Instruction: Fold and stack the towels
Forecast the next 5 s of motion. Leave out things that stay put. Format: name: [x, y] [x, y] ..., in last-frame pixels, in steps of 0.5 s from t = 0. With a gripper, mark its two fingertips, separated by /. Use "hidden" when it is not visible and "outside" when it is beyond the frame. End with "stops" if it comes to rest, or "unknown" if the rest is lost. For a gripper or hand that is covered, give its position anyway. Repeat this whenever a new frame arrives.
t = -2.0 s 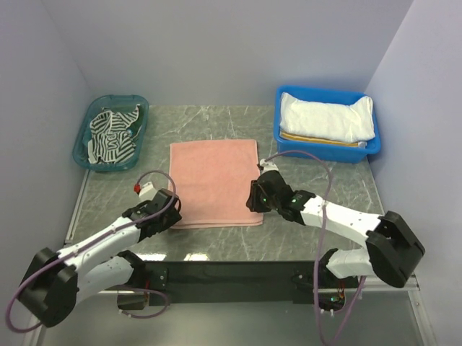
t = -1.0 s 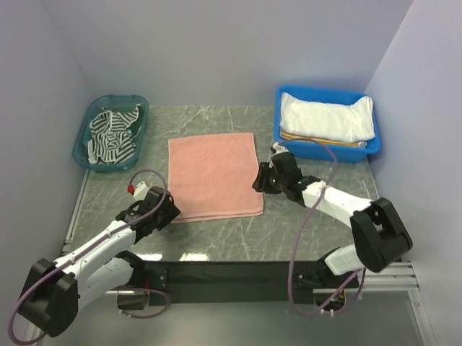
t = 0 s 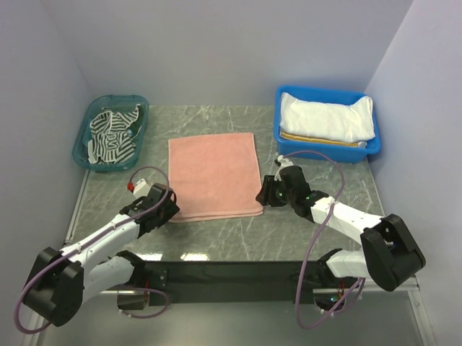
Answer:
pink towel: [214, 177] [214, 177] [214, 177] [214, 177] [214, 177] [214, 177] [214, 177] [213, 183] [213, 184] [213, 186] [212, 190]
robot's left gripper: [165, 217]/[175, 208] [166, 216]/[175, 208] [169, 209]/[175, 205] [171, 209]/[172, 209] [172, 208]/[173, 208] [172, 207]/[173, 206] [171, 198]/[172, 198] [170, 221]/[171, 220] [171, 221]/[172, 220] [167, 203]/[167, 203] [168, 228]/[169, 228]
robot's right gripper: [256, 198]/[265, 198] [255, 198]/[264, 198] [255, 198]/[264, 198] [259, 199]/[268, 199] [259, 204]/[265, 205] [262, 206]/[262, 206] [263, 198]/[263, 198] [262, 208]/[262, 208] [262, 211]/[262, 211] [262, 200]/[262, 200] [261, 218]/[261, 218]

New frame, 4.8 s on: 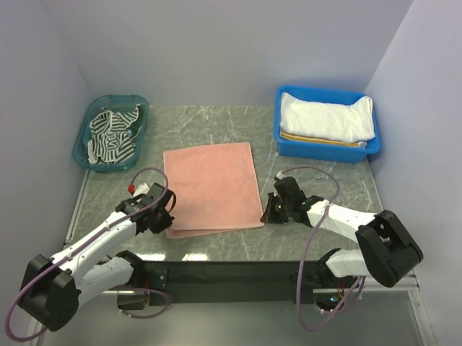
pink towel: [212, 190] [211, 191] [211, 193] [211, 196] [212, 198] [212, 198] [213, 201] [214, 205] stops
robot's left gripper: [168, 225]/[168, 225] [164, 236]/[174, 227] [172, 217]/[179, 212] [172, 234]/[177, 229] [171, 211]/[188, 195] [166, 160]/[176, 150] [166, 166]/[174, 157] [166, 176]/[175, 165] [153, 165]/[172, 154] [149, 175]/[171, 170] [149, 177]/[170, 172]
robot's right gripper: [262, 220]/[262, 220] [261, 215]/[269, 216] [253, 207]/[256, 207] [254, 220]/[257, 221] [251, 196]/[264, 197] [227, 138]/[234, 139] [238, 153]/[242, 154] [246, 164]/[250, 166] [248, 149]/[255, 149] [238, 145]/[246, 140] [237, 152]/[243, 146]

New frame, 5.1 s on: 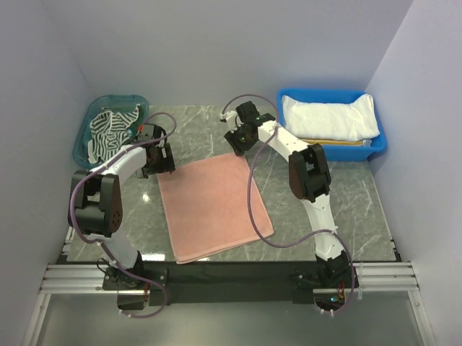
pink towel: [214, 207] [214, 206] [216, 207] [218, 210] [218, 210] [218, 210] [218, 199] [219, 181] [220, 178] [221, 189] [222, 194]
robot's left gripper: [149, 177]/[170, 172] [149, 177]/[170, 172] [149, 177]/[170, 172] [157, 171]/[175, 167] [161, 172]/[174, 170] [169, 170]/[169, 170] [169, 163]/[169, 163] [171, 138]/[171, 138] [169, 138]/[169, 138] [169, 168]/[169, 168] [170, 186]/[170, 186]
robot's right gripper: [237, 155]/[243, 149] [235, 156]/[241, 149] [239, 163]/[241, 161] [249, 166]/[250, 165] [249, 166]/[250, 165] [249, 165]/[249, 165] [251, 156]/[251, 156] [254, 134]/[254, 134] [262, 134]/[262, 134] [266, 161]/[266, 161] [267, 184]/[267, 184]

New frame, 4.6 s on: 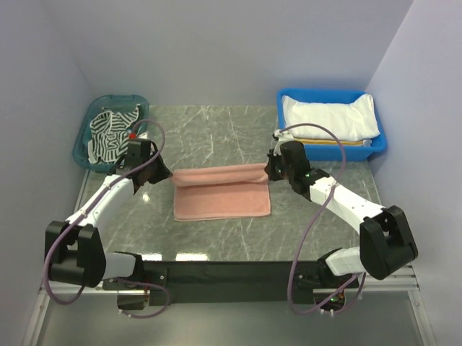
pink towel: [222, 192] [222, 195] [222, 197] [222, 198] [222, 198] [222, 198] [222, 199] [223, 203] stops
robot's left gripper: [170, 174]/[170, 174] [170, 193]/[170, 193] [171, 198]/[171, 198] [169, 191]/[169, 191] [167, 212]/[176, 206] [172, 193]/[185, 184] [196, 200]/[209, 195] [198, 213]/[212, 209] [189, 221]/[202, 215] [182, 222]/[193, 214] [176, 216]/[189, 207]
robot's right gripper: [267, 169]/[267, 169] [266, 187]/[266, 187] [266, 192]/[266, 192] [267, 183]/[267, 183] [268, 198]/[277, 200] [256, 176]/[265, 176] [248, 188]/[256, 188] [250, 206]/[258, 205] [255, 216]/[262, 216] [258, 210]/[265, 211] [250, 203]/[257, 203]

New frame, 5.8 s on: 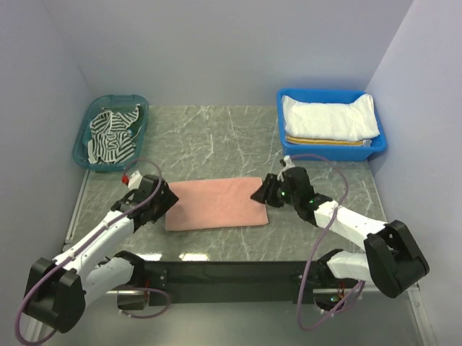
pink towel: [216, 204] [215, 203] [212, 199] [210, 198] stops
robot's left gripper: [162, 211]/[176, 198] [170, 189]/[177, 182] [163, 178]/[179, 166] [222, 186]/[247, 186] [251, 206]/[268, 210] [251, 213]/[255, 214] [249, 214]/[249, 214] [249, 214]/[249, 214] [247, 210]/[247, 210] stops
robot's right gripper: [251, 196]/[258, 198] [248, 177]/[254, 179] [257, 175]/[268, 178] [280, 188]/[301, 194] [296, 195]/[315, 206] [292, 199]/[309, 209] [274, 197]/[288, 206] [253, 196]/[263, 207] [246, 194]/[254, 207] [239, 190]/[246, 202] [237, 197]/[239, 202]

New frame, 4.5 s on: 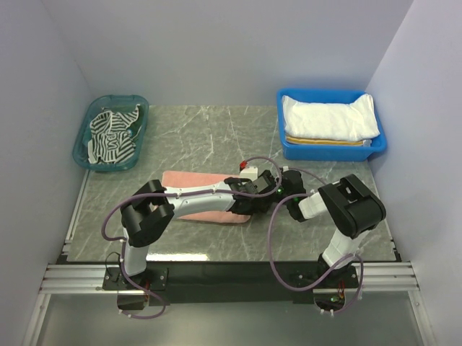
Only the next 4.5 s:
pink towel: [207, 197] [208, 197] [211, 194] [227, 168] [251, 128] [282, 109] [300, 99] [309, 99] [318, 101] [322, 105]
robot's left gripper: [247, 210]/[247, 210] [248, 209]/[248, 209] [236, 205]/[260, 204] [177, 173]/[201, 164] [142, 181]/[164, 170] [141, 180]/[162, 168] [143, 183]/[164, 172] stops
robot's right gripper: [239, 190]/[246, 202] [237, 197]/[239, 202] [242, 197]/[242, 197] [252, 172]/[252, 172] [268, 109]/[268, 109] [306, 98]/[306, 98] [332, 90]/[332, 90] [344, 87]/[344, 87] [351, 91]/[351, 91] [354, 97]/[356, 97]

